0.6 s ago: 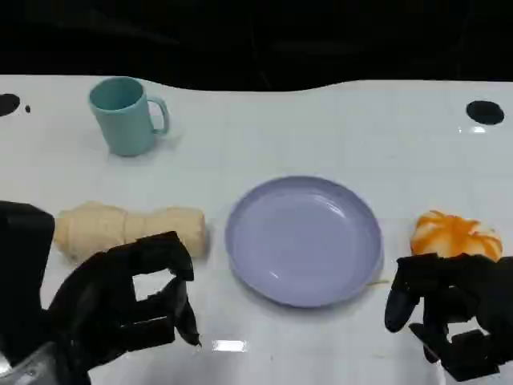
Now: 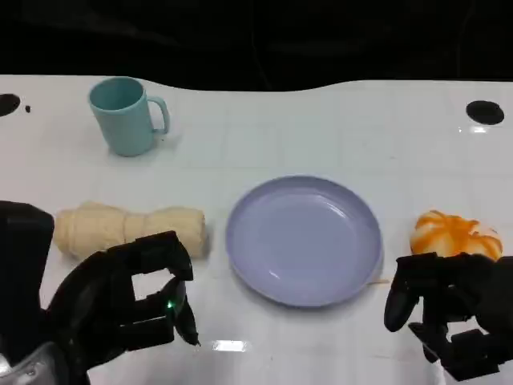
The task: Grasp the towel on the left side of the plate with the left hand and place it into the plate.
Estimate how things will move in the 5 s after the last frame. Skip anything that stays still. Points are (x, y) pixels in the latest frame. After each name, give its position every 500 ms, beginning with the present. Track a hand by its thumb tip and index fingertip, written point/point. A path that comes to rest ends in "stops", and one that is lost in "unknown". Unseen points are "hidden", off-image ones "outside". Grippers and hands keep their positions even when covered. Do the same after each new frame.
rolled beige towel: (130, 233) (130, 233) (130, 233) (130, 233) (130, 233) (127, 237) (135, 230) (151, 214) (229, 205) (278, 214) (272, 245)
left robot hand: (180, 278)/(190, 280) (175, 278)/(188, 248) (170, 278)/(185, 216) (162, 274)/(181, 187) (146, 260)/(169, 190) (137, 256)/(158, 210) (143, 246)/(160, 206) (159, 230)/(172, 185) (229, 227)/(257, 180) (280, 237)/(303, 193) (281, 241)/(317, 175)
right robot hand: (409, 324)/(390, 330) (405, 323)/(387, 329) (402, 322)/(383, 328) (399, 322)/(381, 328) (396, 323)/(378, 329) (394, 323)/(375, 329) (396, 322)/(378, 329) (400, 322)/(382, 329) stops

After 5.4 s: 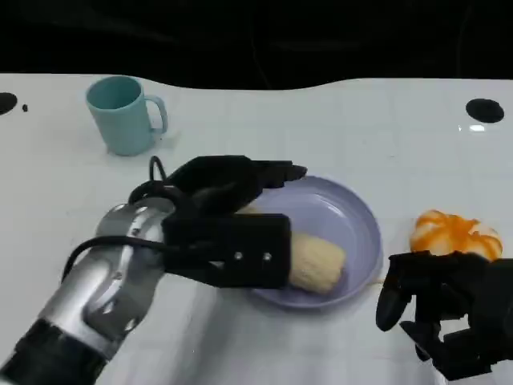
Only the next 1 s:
left robot hand: (265, 237)/(306, 171) (251, 244)/(273, 177) (206, 252)/(235, 232)

